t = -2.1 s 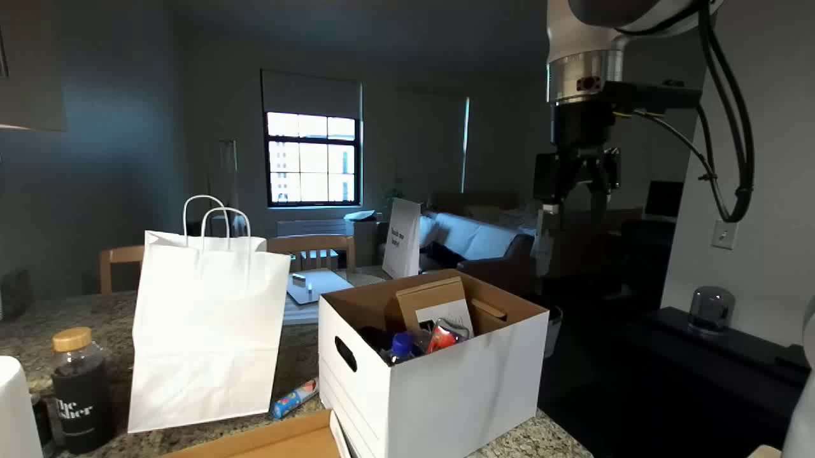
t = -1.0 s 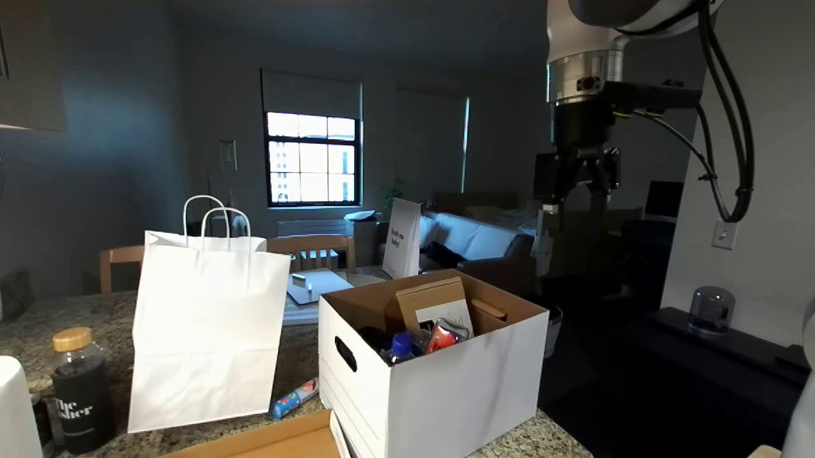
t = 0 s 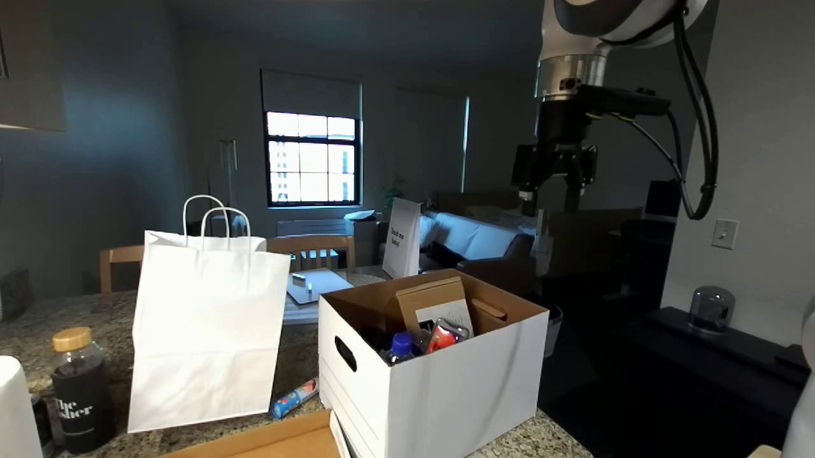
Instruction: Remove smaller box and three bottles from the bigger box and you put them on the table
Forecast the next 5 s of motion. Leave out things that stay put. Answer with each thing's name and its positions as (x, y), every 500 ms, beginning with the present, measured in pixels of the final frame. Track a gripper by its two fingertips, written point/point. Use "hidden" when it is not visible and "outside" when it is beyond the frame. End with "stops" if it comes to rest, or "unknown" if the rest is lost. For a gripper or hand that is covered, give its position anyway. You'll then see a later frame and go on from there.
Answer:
gripper: (570, 211)/(531, 216) (551, 215)/(512, 220) (551, 223)/(513, 227) (555, 232)/(528, 243) (556, 225)/(541, 240) (551, 223)/(536, 238) (505, 199)/(498, 216) (480, 219)/(482, 230) (477, 224)/(479, 234) (473, 243)/(474, 253) (460, 252)/(461, 263)

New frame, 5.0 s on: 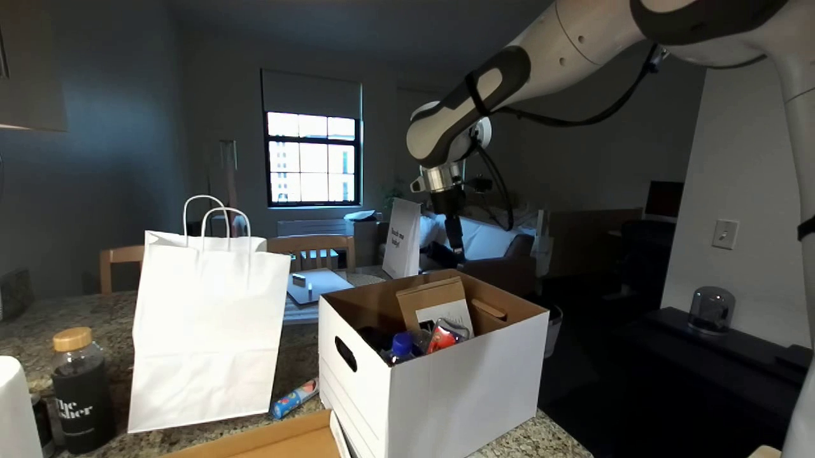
small brown cardboard box: (439, 329) (439, 329) (439, 329) (440, 329) (441, 328) (428, 314) (397, 275) (359, 237) (313, 223) (289, 252) (282, 305)
gripper: (460, 252)/(461, 263) (459, 272)/(460, 283) (458, 288)/(458, 299) (460, 293)/(460, 298) (460, 294)/(459, 299) (449, 281)/(445, 285) (423, 241)/(419, 246) (392, 205)/(386, 209) (350, 189)/(343, 194) (322, 215)/(309, 222) (326, 253)/(308, 261)

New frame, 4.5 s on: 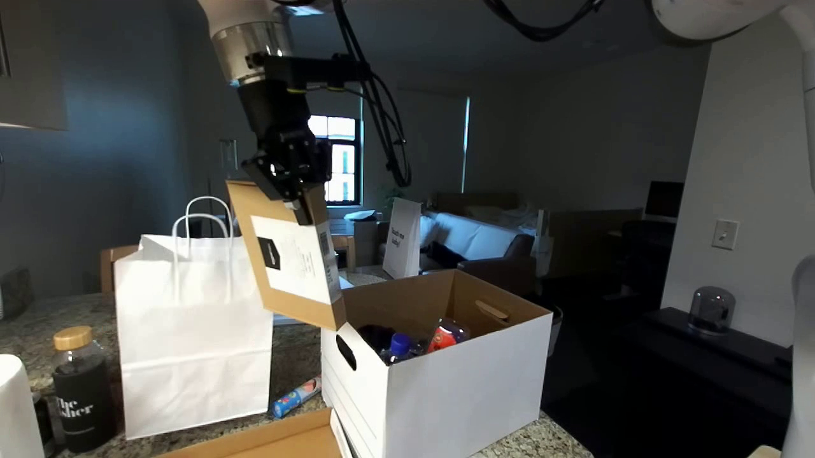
small brown cardboard box: (288, 254) (281, 309) (275, 363) (271, 409) (266, 443) (268, 448) (280, 455) (267, 455) (259, 455) stops
gripper: (322, 217)/(308, 224) (326, 257)/(307, 265) (302, 325)/(283, 331) (300, 420)/(282, 431) (287, 436)/outside (279, 432)/outside (262, 425)/outside (246, 399)/(186, 427) (266, 364)/(212, 381) (290, 309)/(240, 318) (333, 297)/(283, 301)

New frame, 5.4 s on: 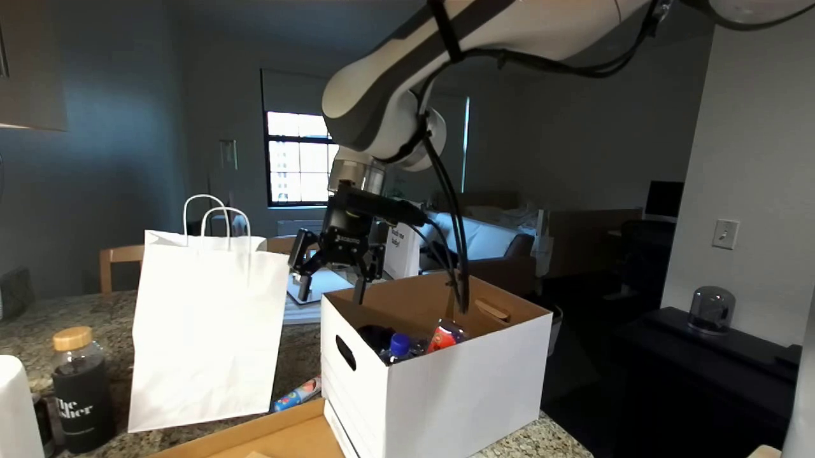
gripper: (355, 304)/(305, 301) (388, 305)/(337, 298) (413, 319)/(363, 313) (429, 339)/(377, 331) (433, 352)/(380, 341) (430, 356)/(386, 347) (414, 354)/(397, 351) (408, 352)/(400, 350) (420, 345)/(386, 337) (426, 343)/(378, 332) (410, 347)/(388, 341)

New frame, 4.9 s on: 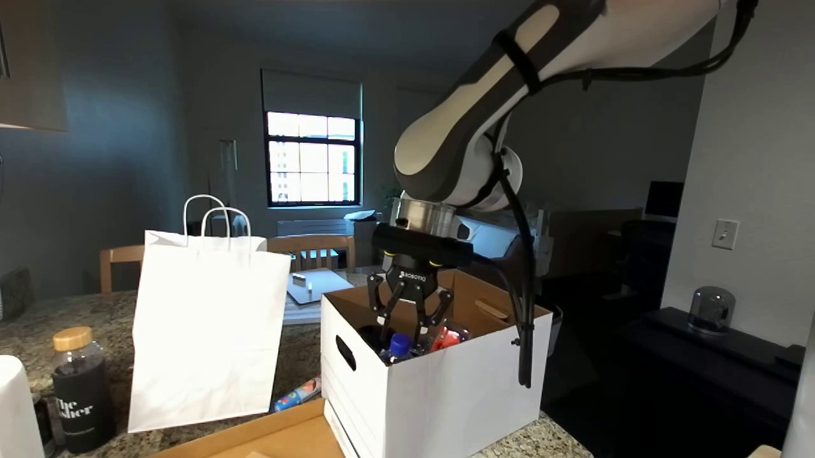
clear water bottle with blue cap: (399, 393) (396, 392) (398, 393) (399, 393) (395, 394) (394, 391) (397, 357) (425, 304) (417, 270) (367, 280) (320, 298)
gripper: (414, 347)/(385, 340) (407, 346)/(390, 341) (414, 347)/(381, 339) (413, 350)/(376, 341) (404, 350)/(385, 346) (404, 346)/(385, 342) (409, 310)/(388, 309) (433, 242)/(411, 244) (423, 207)/(402, 211) (364, 223)/(343, 230) (317, 240)/(297, 248)

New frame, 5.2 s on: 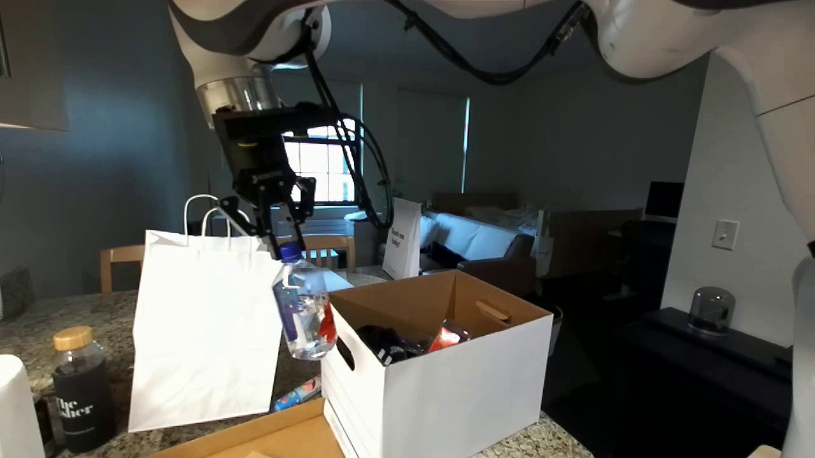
clear water bottle with blue cap: (303, 304) (267, 331) (266, 365) (278, 395) (278, 410) (278, 399) (282, 394) (293, 395) (302, 404) (305, 409) (309, 415)
gripper: (301, 249)/(280, 257) (266, 278)/(246, 285) (271, 319)/(252, 325) (289, 343)/(273, 349) (287, 362)/(271, 369) (284, 353)/(268, 360) (288, 348)/(272, 355) (300, 350)/(285, 356) (308, 359)/(293, 366) (314, 361)/(292, 372) (317, 342)/(273, 361)

